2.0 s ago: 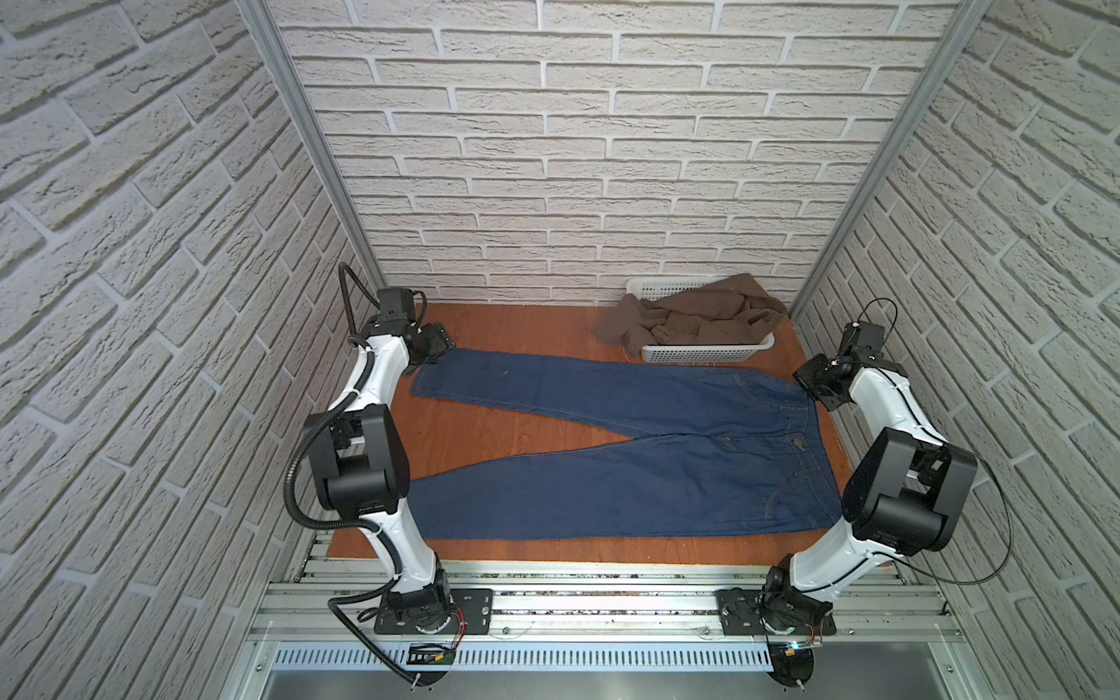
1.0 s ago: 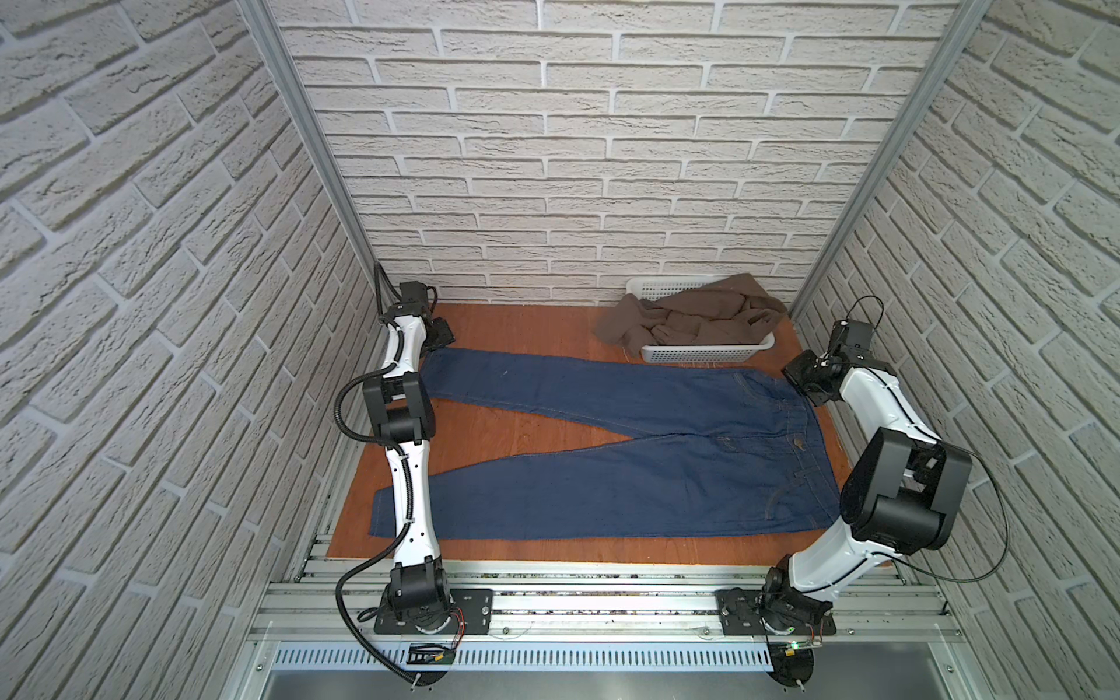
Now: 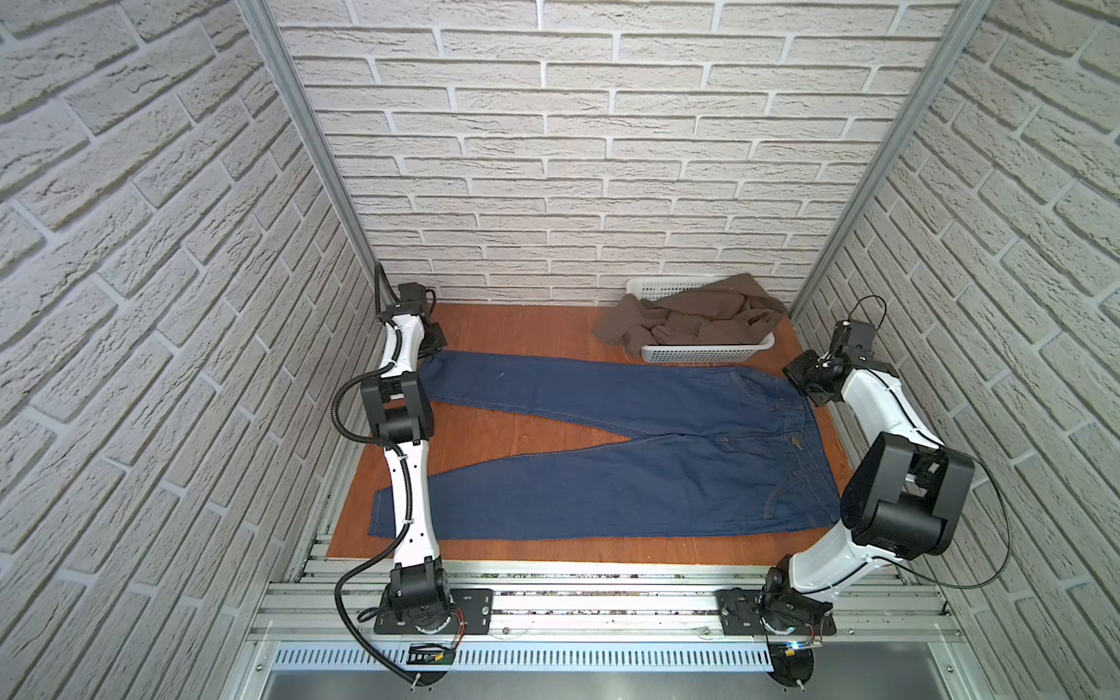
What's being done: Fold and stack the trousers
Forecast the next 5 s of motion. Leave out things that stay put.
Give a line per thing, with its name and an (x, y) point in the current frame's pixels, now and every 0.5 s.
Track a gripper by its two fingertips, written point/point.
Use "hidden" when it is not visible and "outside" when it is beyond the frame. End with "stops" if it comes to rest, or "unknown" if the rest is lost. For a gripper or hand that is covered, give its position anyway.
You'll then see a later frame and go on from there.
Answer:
blue jeans: (644, 452) (635, 450) (631, 445) (632, 433) (633, 422) (628, 406) (622, 429) (611, 450) (611, 460) (622, 458) (628, 457)
robot's left gripper: (427, 350)/(428, 350) (393, 332)/(394, 331) (371, 370)/(372, 369) (357, 382)/(358, 382) (364, 306)/(365, 305) (375, 287)/(376, 286) (365, 366)/(365, 365) (353, 422)/(353, 421) (362, 455)/(362, 454) (371, 485)/(372, 484) (367, 506)/(373, 472)
robot's right gripper: (792, 379)/(792, 379) (819, 379)/(819, 379) (824, 402)/(824, 402) (824, 407)/(824, 407) (829, 349)/(829, 349) (826, 325)/(827, 325) (825, 354)/(825, 354) (847, 385)/(847, 385) (854, 420)/(854, 421) (851, 441)/(851, 442) (849, 440)/(859, 463)

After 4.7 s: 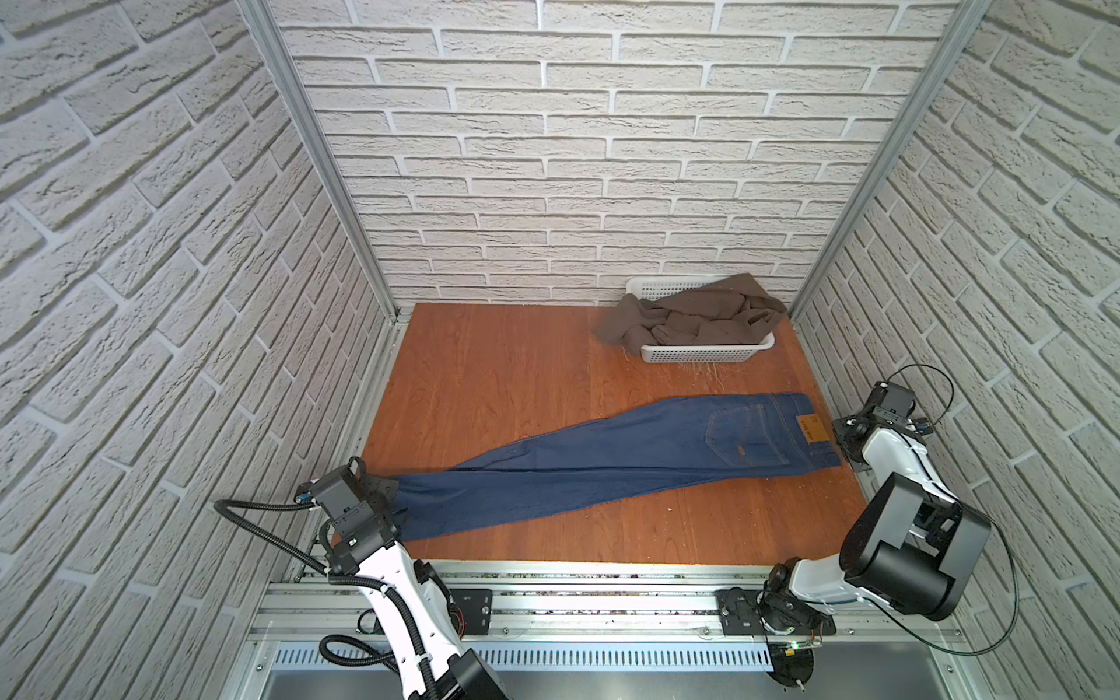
robot's left gripper: (371, 494)/(373, 485) (363, 502)/(370, 466) (384, 480)/(396, 445) (444, 470)/(463, 442) (472, 485)/(492, 460) (475, 444)/(496, 423) (451, 429)/(475, 406) (398, 460)/(417, 427) (416, 464)/(427, 442) (425, 437)/(425, 437) (421, 480)/(441, 440)
robot's right gripper: (852, 441)/(856, 450) (847, 446)/(857, 470) (775, 426)/(787, 442) (690, 432)/(704, 439) (685, 441)/(698, 447) (699, 443)/(711, 452) (710, 457)/(723, 465) (688, 456)/(702, 463) stops

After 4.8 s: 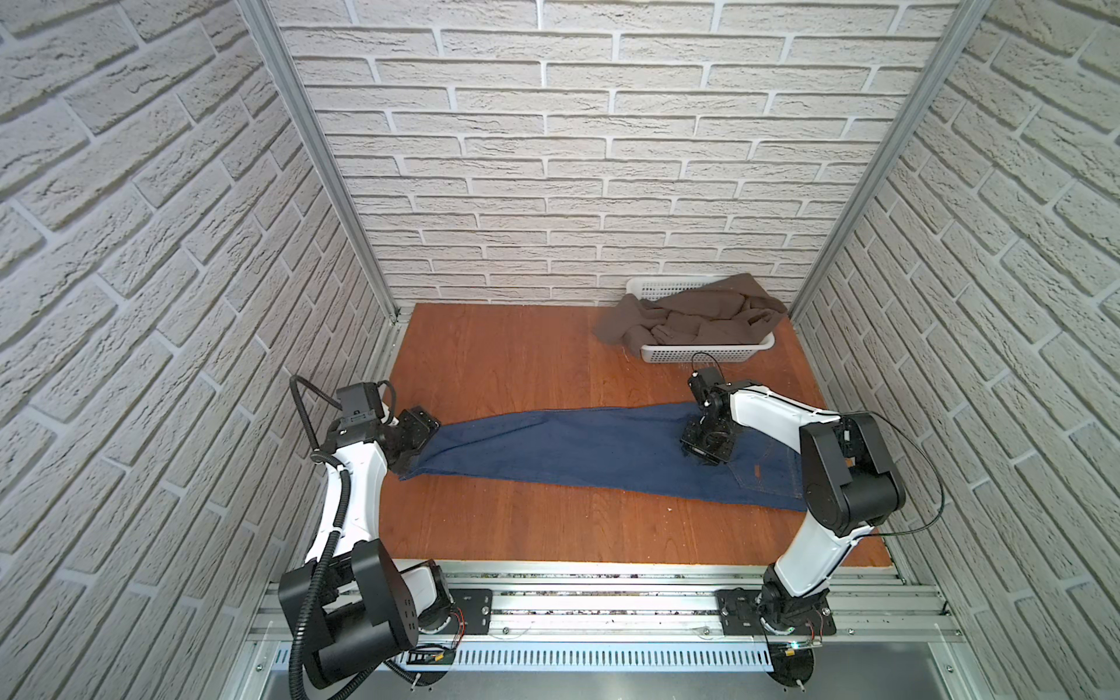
blue jeans: (641, 452) (641, 452) (642, 452) (650, 452) (669, 455) stops
robot's left gripper: (416, 453)/(435, 422) (421, 489)/(436, 452) (444, 441)/(444, 440) (595, 399)/(595, 399) (700, 444)/(701, 444) (714, 457)/(714, 457) (653, 442)/(653, 442) (645, 505)/(663, 518) (622, 452)/(655, 462) (631, 451)/(660, 444) (660, 476)/(686, 469)
robot's right gripper: (686, 456)/(700, 463) (685, 456)/(698, 463) (685, 456)/(698, 463) (690, 453)/(703, 460) (751, 436)/(764, 447) (760, 433)/(773, 445) (756, 434)/(769, 445) stops

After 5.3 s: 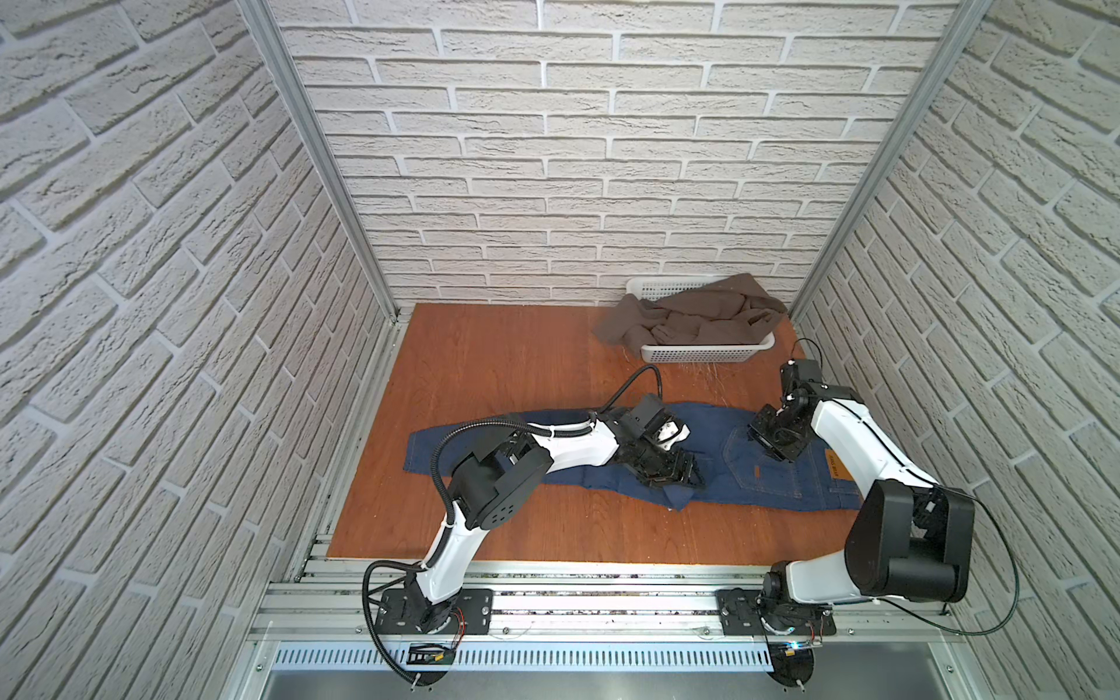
blue jeans: (669, 455) (669, 455) (669, 455) (661, 452) (648, 452) (636, 454) stops
robot's left gripper: (682, 489)/(707, 485) (690, 480)/(711, 478) (696, 477)/(699, 477) (612, 409)/(612, 409) (479, 427)/(480, 427) (444, 430)/(451, 428) (424, 424)/(427, 423) (380, 435)/(400, 425) (383, 428)/(413, 411) (416, 440)/(445, 420) (405, 429)/(439, 405)
robot's right gripper: (751, 440)/(764, 451) (751, 439)/(764, 450) (751, 440)/(763, 452) (744, 446)/(756, 457) (722, 451)/(735, 460) (716, 454)/(729, 463) (716, 455)/(727, 463) (716, 455)/(727, 463) (715, 455)/(727, 462) (662, 438)/(673, 443) (680, 444)/(691, 448)

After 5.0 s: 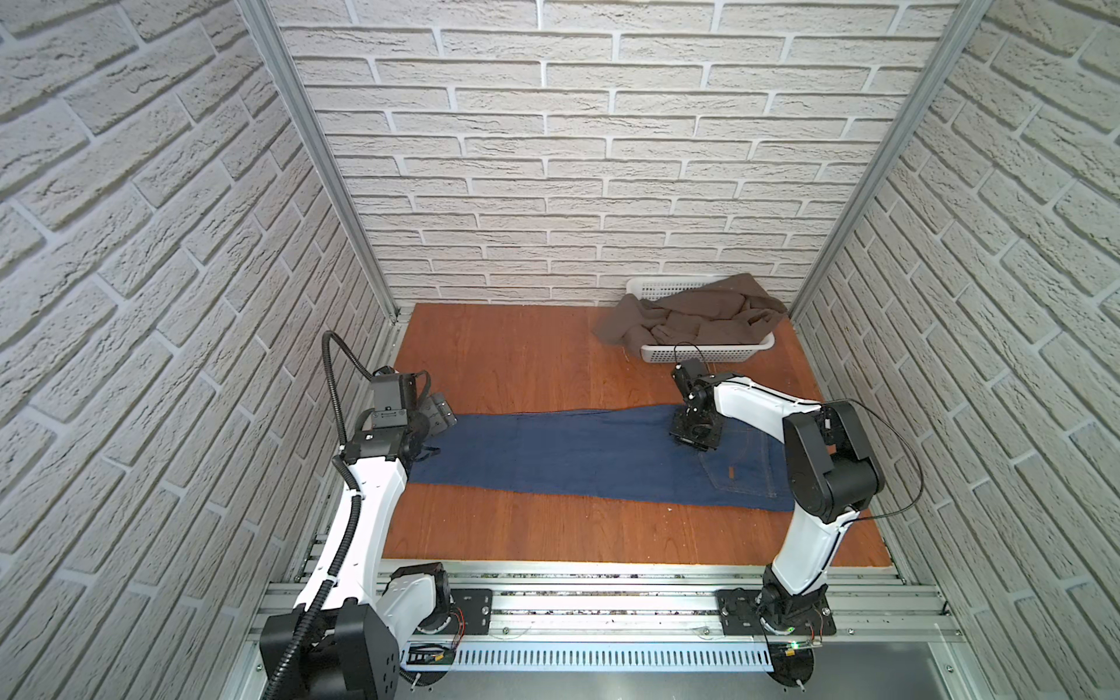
blue jeans: (630, 455) (638, 455) (644, 455) (644, 455) (644, 455) (644, 455) (644, 456) (644, 457) (644, 456) (630, 453) (605, 455)
robot's left gripper: (404, 429)/(438, 404) (403, 429)/(435, 406) (412, 435)/(443, 414) (414, 437)/(445, 418) (427, 438)/(455, 420) (435, 431)/(457, 416) (435, 444)/(459, 427) (434, 454)/(458, 439) (452, 443)/(453, 443) (419, 426)/(421, 425) (369, 415)/(371, 414)
robot's right gripper: (683, 444)/(693, 448) (726, 445)/(737, 450) (712, 438)/(724, 443) (682, 452)/(694, 456) (683, 458)/(695, 461) (683, 461)/(694, 464) (682, 461)/(693, 464) (680, 461)/(691, 464) (680, 461)/(690, 464) (672, 460)/(683, 463) (666, 439)/(678, 442)

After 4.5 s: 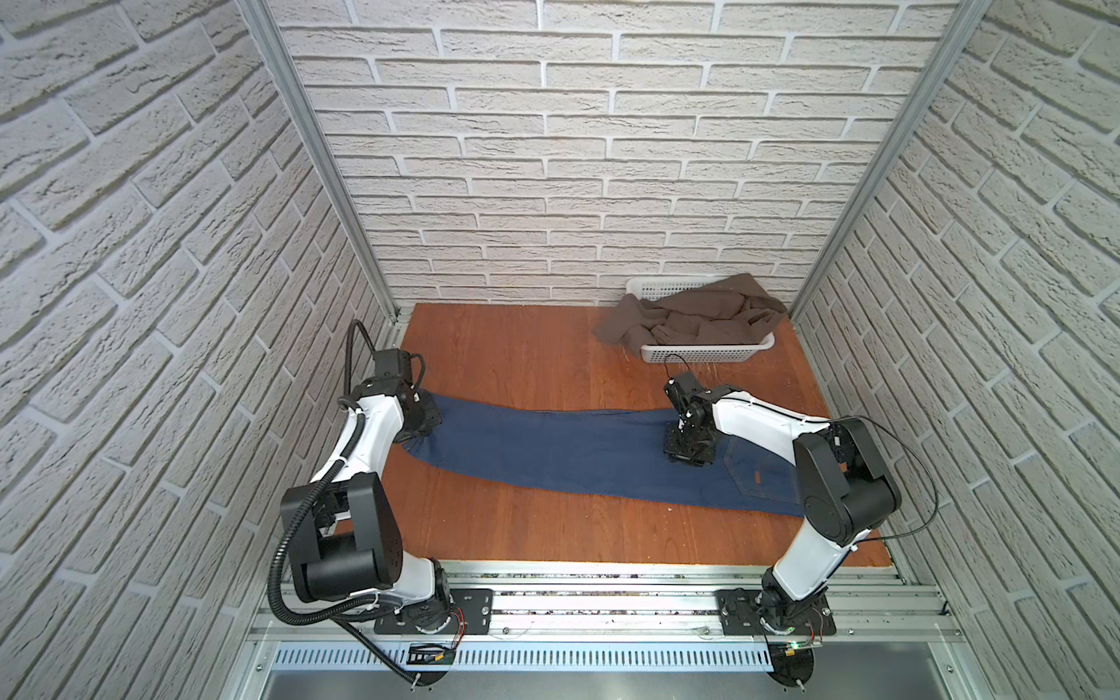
blue jeans: (630, 453) (605, 455) (586, 455) (602, 457) (619, 457) (630, 458) stops
robot's left gripper: (419, 426)/(421, 425) (369, 415)/(371, 414) (347, 417)/(349, 416) (404, 406)/(406, 405) (504, 412)/(506, 411) (550, 416)/(552, 415) (567, 422)/(569, 421) (572, 429)/(574, 428) (576, 436)/(587, 433) (566, 409)/(592, 402) (475, 431)/(514, 410)
robot's right gripper: (672, 460)/(683, 463) (666, 439)/(678, 442) (670, 443)/(682, 446) (677, 445)/(687, 447) (675, 450)/(684, 452) (673, 449)/(683, 452) (674, 450)/(683, 452) (674, 450)/(683, 453) (674, 450)/(684, 453) (667, 421)/(677, 423) (607, 449)/(617, 449)

